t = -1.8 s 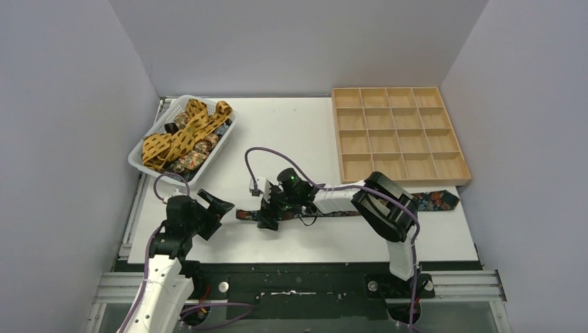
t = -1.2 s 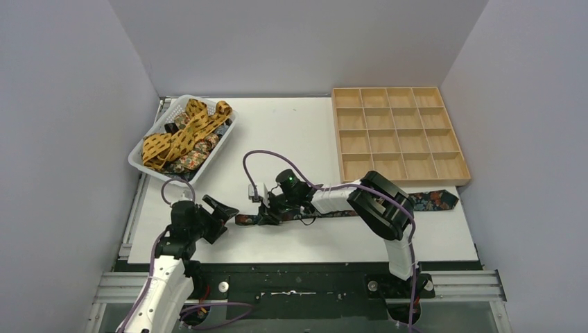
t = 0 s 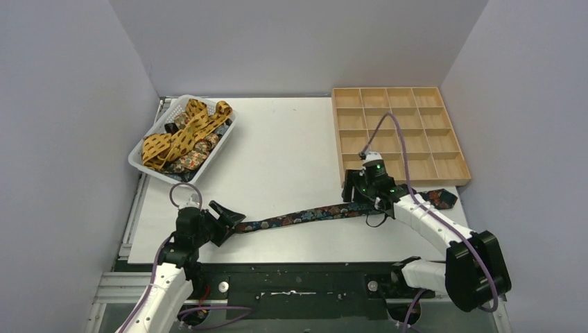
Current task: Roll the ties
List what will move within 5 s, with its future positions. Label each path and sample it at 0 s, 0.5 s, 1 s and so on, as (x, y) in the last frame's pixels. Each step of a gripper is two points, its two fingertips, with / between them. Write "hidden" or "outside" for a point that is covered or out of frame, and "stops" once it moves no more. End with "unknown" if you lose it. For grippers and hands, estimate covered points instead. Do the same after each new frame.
robot's left gripper: (234, 229)/(244, 216) (235, 230)/(243, 219) (235, 230)/(243, 220) (235, 230)/(243, 220) (234, 230)/(243, 218) (226, 229)/(235, 215) (228, 231)/(238, 217) (238, 224)/(247, 214) (240, 223)/(247, 217) (242, 220)/(246, 216) (237, 220)/(238, 219)
robot's right gripper: (342, 195)/(360, 195) (343, 203)/(353, 204) (345, 209)/(350, 209) (346, 213)/(350, 212) (290, 216)/(302, 201) (254, 236)/(260, 216) (256, 230)/(257, 220) (263, 223)/(263, 215) (263, 223)/(263, 214) (262, 224)/(263, 215) (259, 222)/(267, 203)

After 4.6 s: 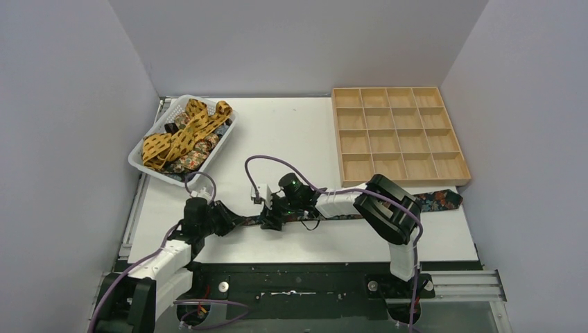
dark floral tie: (348, 213) (342, 212) (337, 211) (336, 212) (336, 212) (336, 212) (339, 212) (348, 211) (353, 211) stops
robot's left gripper: (243, 220)/(244, 219) (233, 219)/(234, 218) (229, 214)/(230, 213) (229, 211)/(230, 210) (229, 211)/(230, 211) (229, 211)/(230, 210) (232, 212)/(233, 211) (251, 210)/(252, 209) (258, 208)/(260, 207) (264, 209)/(265, 209) (268, 209)/(270, 209)
robot's right gripper: (261, 227)/(262, 214) (259, 208)/(272, 189) (283, 176)/(308, 174) (274, 202)/(285, 202) (256, 208)/(259, 208) (260, 214)/(263, 214) (261, 215)/(263, 215) (260, 214)/(263, 214) (264, 210)/(267, 210) (289, 197)/(292, 197) (292, 197)/(296, 197)

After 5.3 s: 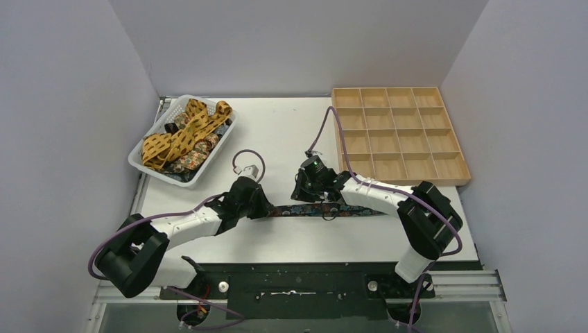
dark floral tie: (356, 211) (355, 211) (353, 211) (352, 211) (352, 211) (352, 211) (348, 209) (338, 212) stops
robot's left gripper: (271, 208)/(273, 207) (275, 208)/(277, 208) (274, 208)/(283, 206) (257, 198)/(270, 193) (233, 209)/(246, 200) (232, 219)/(244, 209) (230, 221)/(242, 211) (224, 222)/(236, 210) (225, 222)/(237, 210) (235, 222)/(247, 213) (238, 219)/(248, 212)
robot's right gripper: (292, 197)/(296, 197) (292, 197)/(296, 197) (290, 199)/(298, 200) (280, 193)/(299, 188) (263, 218)/(269, 195) (264, 219)/(264, 203) (260, 216)/(259, 210) (250, 225)/(248, 210) (259, 224)/(262, 196) (277, 199)/(292, 195) (265, 205)/(275, 203)

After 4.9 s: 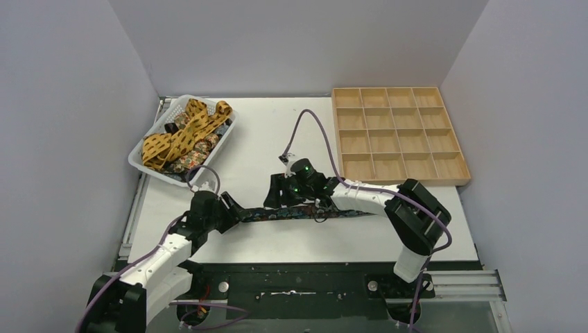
robot's left gripper: (238, 220)/(248, 213) (239, 219)/(248, 214) (240, 219)/(249, 215) (239, 219)/(251, 212) (243, 219)/(252, 211) (243, 218)/(250, 213) (244, 218)/(248, 215) (241, 214)/(243, 213) (239, 210)/(241, 209) (235, 207)/(238, 206) (235, 205)/(239, 205)
robot's right gripper: (265, 205)/(277, 202) (262, 212)/(269, 211) (263, 214)/(269, 214) (265, 216)/(268, 215) (266, 216)/(268, 215) (266, 215)/(268, 215) (266, 216)/(268, 216) (263, 215)/(267, 215) (265, 211)/(269, 211) (265, 211)/(268, 211) (272, 207)/(276, 207)

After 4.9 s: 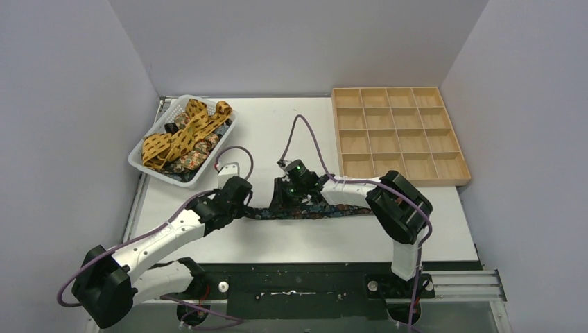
robot's left gripper: (235, 206)/(238, 206) (233, 203)/(236, 203) (239, 202)/(242, 203) (237, 204)/(240, 204) (236, 205)/(239, 205) (236, 206)/(239, 206) (237, 206)/(240, 207) (248, 204)/(251, 204) (252, 204)/(255, 204) (255, 204)/(258, 205) (262, 207)/(266, 208)
robot's right gripper: (270, 209)/(273, 209) (285, 177)/(308, 177) (280, 200)/(284, 202) (251, 203)/(251, 203) (251, 207)/(252, 208) (249, 210)/(250, 210) (250, 211)/(252, 211) (250, 211)/(251, 211) (253, 210)/(254, 210) (283, 194)/(285, 195) (299, 186)/(304, 188)

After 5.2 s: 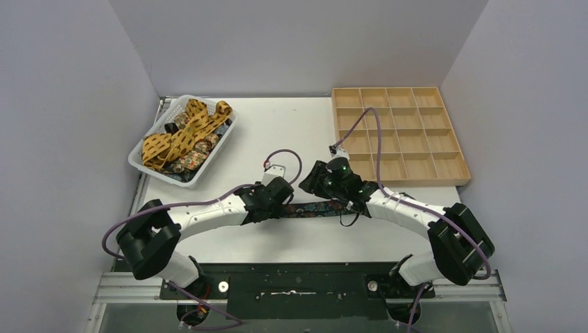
dark floral tie: (336, 208) (332, 208) (332, 208) (332, 208) (334, 208) (334, 208) (334, 209) (331, 210) (319, 214) stops
robot's left gripper: (263, 206)/(274, 208) (247, 190)/(264, 188) (232, 213)/(247, 205) (235, 213)/(249, 205) (237, 214)/(250, 205) (227, 219)/(242, 208) (221, 220)/(236, 208) (223, 220)/(236, 207) (217, 221)/(229, 207) stops
robot's right gripper: (301, 185)/(309, 187) (295, 183)/(312, 186) (266, 204)/(280, 205) (270, 208)/(274, 209) (270, 205)/(281, 207) (262, 208)/(274, 188) (257, 218)/(260, 194) (254, 220)/(254, 210) (240, 232)/(239, 221) (243, 238)/(244, 211) (248, 209)/(268, 190)

